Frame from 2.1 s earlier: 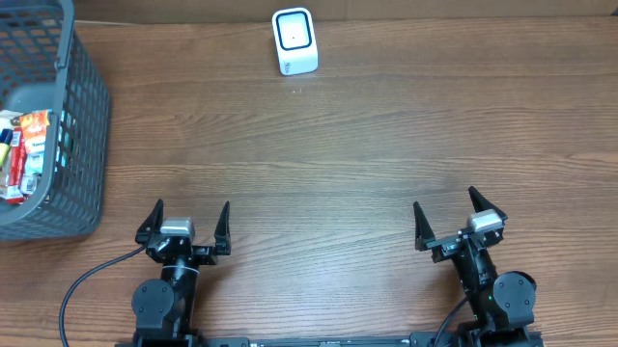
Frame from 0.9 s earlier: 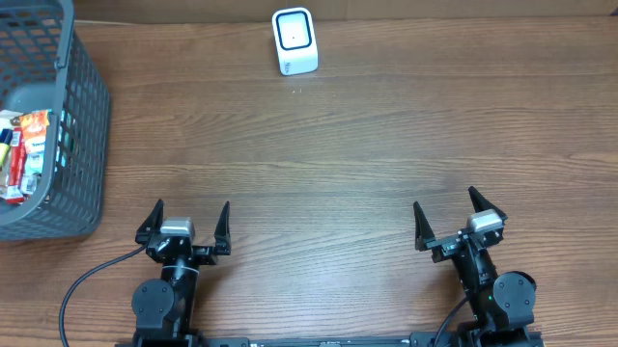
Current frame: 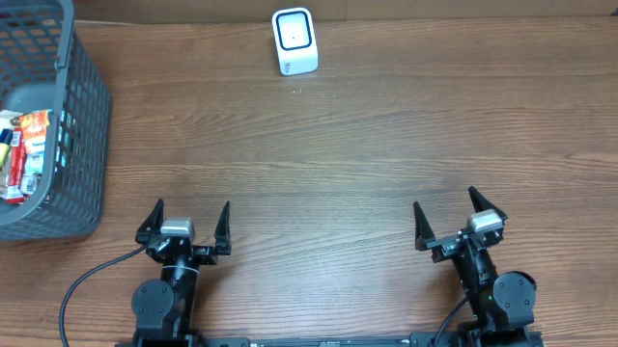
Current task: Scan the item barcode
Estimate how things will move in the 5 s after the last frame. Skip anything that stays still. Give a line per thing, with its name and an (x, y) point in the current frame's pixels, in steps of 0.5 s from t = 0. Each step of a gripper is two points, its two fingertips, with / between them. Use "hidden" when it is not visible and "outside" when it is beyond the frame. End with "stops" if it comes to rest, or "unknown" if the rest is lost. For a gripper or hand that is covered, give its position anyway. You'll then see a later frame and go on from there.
robot's left gripper: (164, 202)/(217, 204) (113, 193)/(191, 203) outside/(119, 159) (54, 25)/(152, 48) (85, 26)/(163, 48) outside/(17, 49) outside outside/(47, 118) (31, 153)/(73, 133) (47, 158)/(79, 142) (55, 155)/(73, 144)

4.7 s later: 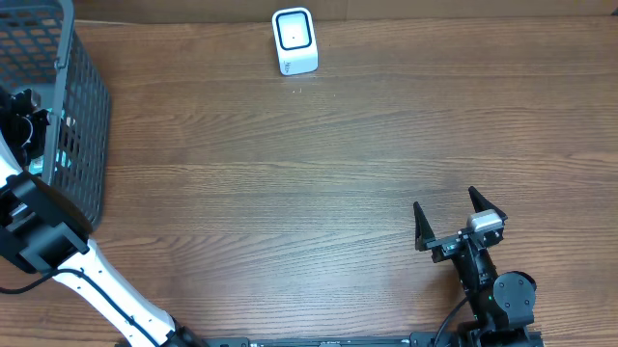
teal plastic packet: (42, 146) (39, 138) (30, 113) (43, 84) (172, 92) (291, 139) (327, 174) (333, 180) (337, 183) stops
small orange tissue pack: hidden hidden hidden hidden (163, 80) (267, 106) hidden hidden hidden hidden (336, 186)
robot's left gripper: (52, 155)/(75, 144) (54, 155)/(72, 144) outside (3, 80)/(32, 66) (160, 86)/(190, 82) (289, 144)/(314, 147) (314, 184)/(337, 183) (326, 193)/(347, 192) (326, 194)/(346, 193) (315, 196)/(356, 193) (314, 162)/(365, 162)

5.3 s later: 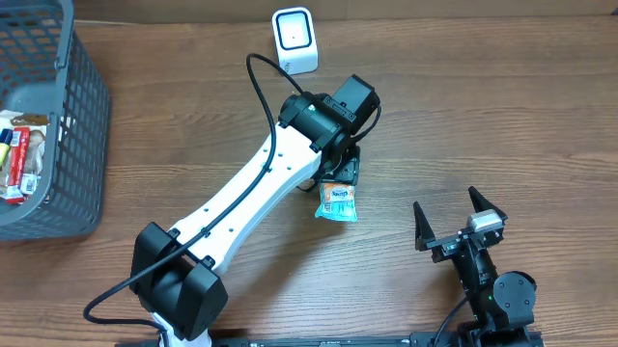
small orange tissue pack: (336, 186) (336, 186) (334, 185) (332, 185) (332, 185) (331, 184) (327, 177) (301, 167) hidden hidden hidden
robot's left gripper: (306, 171)/(342, 174) (317, 184)/(347, 185) (319, 188)/(341, 189) (313, 186)/(343, 189) (309, 179)/(336, 180) (318, 188)/(336, 188) (326, 185)/(330, 185) (301, 165)/(301, 165) (264, 169)/(264, 169) (261, 192)/(261, 192) (257, 194)/(264, 194)

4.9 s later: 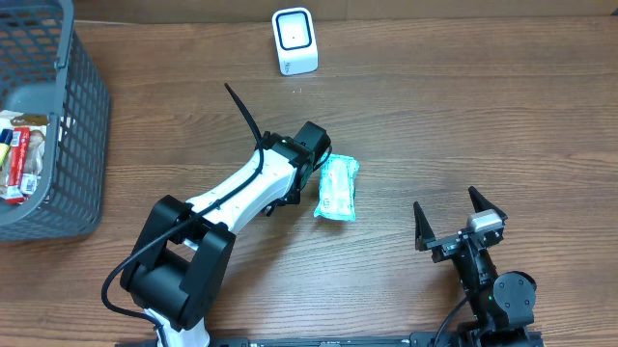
teal plastic packet: (337, 187) (337, 187) (337, 187) (337, 187) (337, 187) (337, 187) (337, 187) (337, 187) (336, 187) (333, 184) (323, 179)
robot's left gripper: (259, 194)/(261, 194) (256, 193)/(265, 193) (258, 185)/(258, 185) (245, 188)/(258, 187) (244, 196)/(259, 192) (244, 201)/(260, 198) (238, 201)/(265, 198) (274, 157)/(302, 153) (319, 186)/(353, 188) (326, 190)/(337, 191) (315, 183)/(323, 183)

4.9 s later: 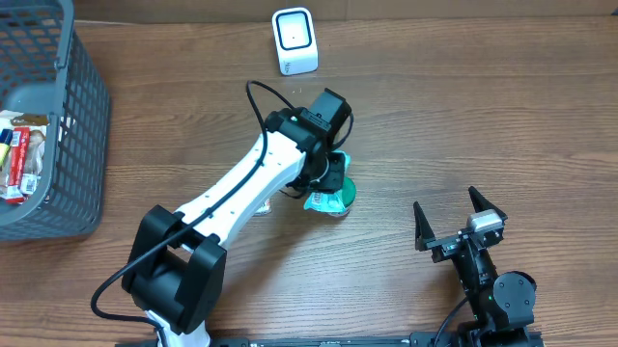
teal plastic packet: (328, 180) (303, 181) (293, 200) (293, 200) (293, 200) (294, 200) (305, 197) (337, 201) (348, 203) stops
small orange tissue pack: (256, 196) (256, 196) (256, 196) (254, 198) (253, 199) (261, 196) (277, 190) (310, 194) (319, 198) stops
jar with green lid: (339, 195) (339, 195) (339, 195) (339, 195) (339, 195) (339, 195) (339, 195) (369, 199) (381, 200) stops
robot's left gripper: (320, 185)/(329, 186) (290, 183)/(300, 183) (296, 191)/(307, 192) (250, 189)/(260, 188) (223, 196)/(225, 196) (231, 198)/(232, 198) (257, 192)/(258, 192) (289, 199)/(291, 199) (281, 191)/(292, 191) (241, 139)/(258, 142) (142, 15)/(170, 13)

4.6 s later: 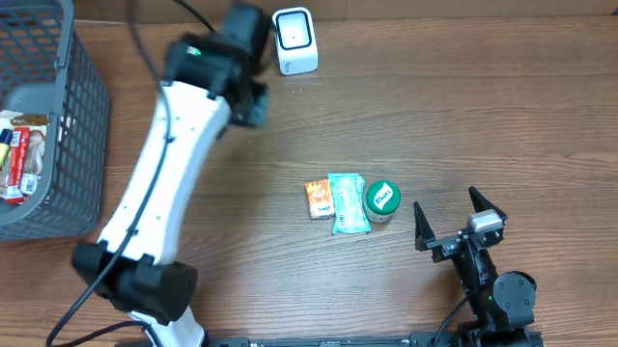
robot's left gripper: (225, 113)/(244, 114) (123, 7)/(155, 6) (9, 22)/(50, 13) outside outside/(37, 107) (9, 150)/(51, 140) (10, 150)/(55, 144) (4, 148)/(51, 143) outside/(41, 142) outside/(41, 152) (17, 158)/(38, 156)

